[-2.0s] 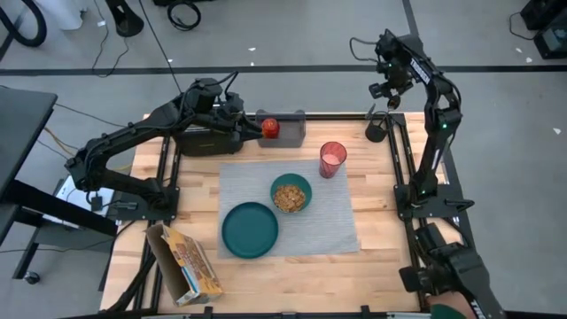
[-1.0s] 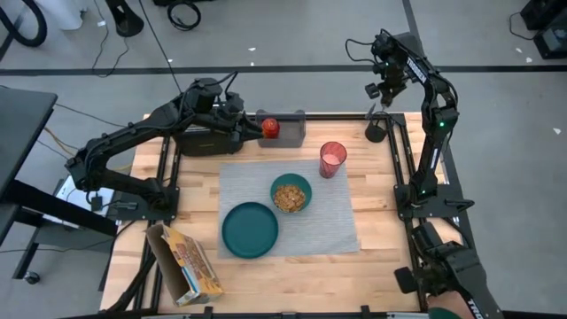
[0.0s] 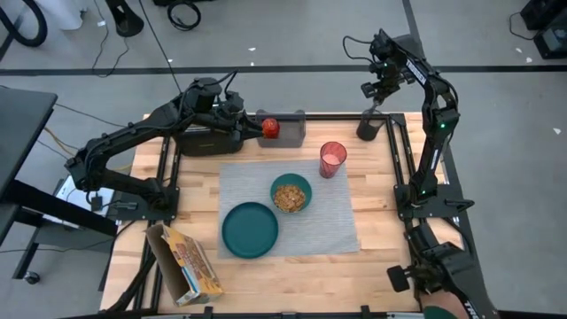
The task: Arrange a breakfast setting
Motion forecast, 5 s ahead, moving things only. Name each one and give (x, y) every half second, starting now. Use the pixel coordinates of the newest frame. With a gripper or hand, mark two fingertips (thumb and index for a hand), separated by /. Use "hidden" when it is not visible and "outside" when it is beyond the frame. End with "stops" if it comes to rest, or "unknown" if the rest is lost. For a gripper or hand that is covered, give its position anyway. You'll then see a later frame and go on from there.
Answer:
metal spoon: (372, 114) (370, 117) (372, 116) (372, 116) (372, 116) (374, 116) (377, 117) (380, 123) (388, 112) (400, 102) (367, 91)
black mesh utensil holder: (369, 125) (370, 130) (372, 132) (372, 132) (372, 132) (372, 132) (372, 132) (378, 144) stops
hand on the right: (422, 296)/(429, 286) (421, 301)/(429, 291) (409, 305)/(420, 296) (386, 299)/(399, 296) (374, 294)/(388, 293) (371, 295)/(384, 291) (371, 297)/(384, 293) outside outside outside outside
robot's left gripper: (264, 130)/(264, 135) (265, 126)/(265, 131) (267, 120)/(267, 126) (267, 119)/(268, 124) (268, 117)/(268, 123) (268, 117)/(268, 123) (267, 116)/(267, 122) (268, 111)/(268, 117) (268, 104)/(269, 111) (276, 82)/(278, 91) (293, 94)/(298, 107)
robot's right gripper: (382, 99)/(383, 98) (378, 102)/(382, 101) (377, 100)/(383, 95) (370, 90)/(380, 90) (371, 96)/(379, 101) (373, 103)/(379, 108) (377, 106)/(377, 106) (378, 112)/(378, 112) (386, 99)/(386, 99) (400, 95)/(400, 95) (385, 74)/(385, 74)

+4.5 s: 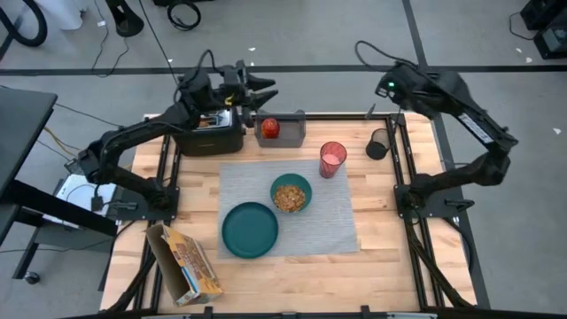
metal spoon: (400, 102) (367, 91) (335, 81) (302, 70) (283, 78) (280, 82) (282, 77) (291, 74) (304, 75) (317, 105) (322, 119)
robot's left gripper: (276, 82)/(278, 91) (293, 94)/(298, 107) (281, 85)/(288, 101) (273, 85)/(280, 98) (271, 87)/(277, 98) (270, 90)/(273, 93) (271, 91)/(271, 92) (283, 84)/(284, 85) (302, 100)/(302, 101) (311, 132)/(311, 132) (317, 137)/(317, 138)
robot's right gripper: (400, 95)/(400, 95) (385, 74)/(385, 74) (373, 50)/(373, 50) (317, 57)/(317, 57) (289, 70)/(289, 70) (291, 72)/(291, 72) (287, 70)/(291, 73) (303, 82)/(314, 78) (305, 105)/(316, 94) (331, 88)/(339, 73) (326, 99)/(329, 85)

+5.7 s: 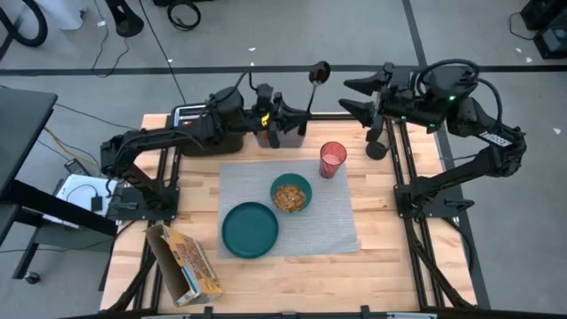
metal spoon: (314, 90) (316, 100) (317, 103) (320, 108) (333, 148) (341, 210) (335, 222) stops
robot's left gripper: (312, 116)/(312, 116) (312, 120)/(312, 121) (312, 124)/(312, 124) (312, 123)/(312, 124) (279, 118)/(279, 130) (254, 118)/(252, 129) (261, 162)/(258, 175) (263, 164)/(260, 178) (262, 165)/(261, 178) (257, 159)/(260, 170) (272, 144)/(278, 153)
robot's right gripper: (337, 100)/(342, 83) (323, 102)/(328, 83) (317, 97)/(320, 79) (320, 80)/(320, 79) (345, 106)/(345, 105) (329, 191)/(329, 190) (332, 200)/(333, 200) (326, 197)/(327, 196) (326, 198)/(329, 195) (333, 198)/(337, 195) (336, 197)/(338, 194)

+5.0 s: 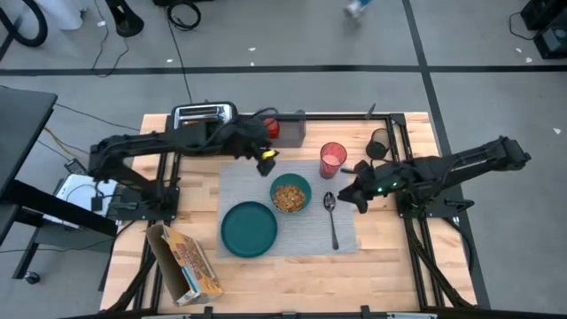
robot's left gripper: (272, 144)/(278, 153) (264, 122)/(271, 127) (263, 120)/(271, 123) (268, 119)/(275, 123) (269, 118)/(273, 120) stops
robot's right gripper: (336, 197)/(338, 194) (338, 161)/(339, 156) (335, 146)/(337, 142) (325, 147)/(327, 144) stops

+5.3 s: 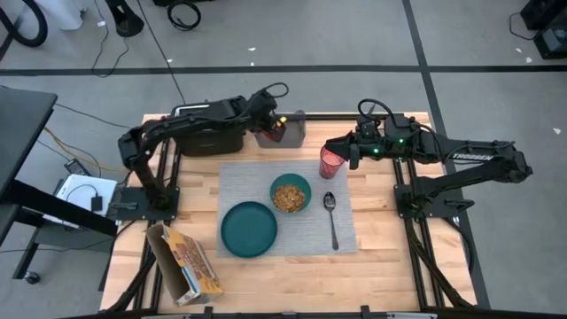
red apple: (270, 129) (265, 167) (256, 175) (246, 175) stops
robot's left gripper: (272, 122)/(273, 123) (267, 157)/(268, 158) (250, 172)/(251, 173) (247, 165)/(248, 166) (248, 168)/(249, 169) (247, 167)/(248, 168) (246, 166)/(247, 167) (245, 166)/(249, 168) (244, 167)/(251, 172) (240, 161)/(249, 167) (211, 120)/(219, 127)
robot's right gripper: (323, 145)/(325, 142) (323, 152)/(324, 149) stops

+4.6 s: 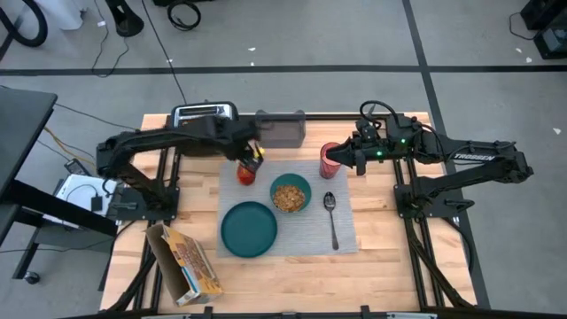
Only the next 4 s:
robot's left gripper: (242, 154)/(250, 160) (199, 117)/(207, 125) (182, 117)/(188, 126) (190, 117)/(194, 127) (195, 118)/(196, 127) (196, 121)/(197, 126) (196, 123)/(196, 125) (192, 121)/(193, 124) (191, 109)/(192, 111)

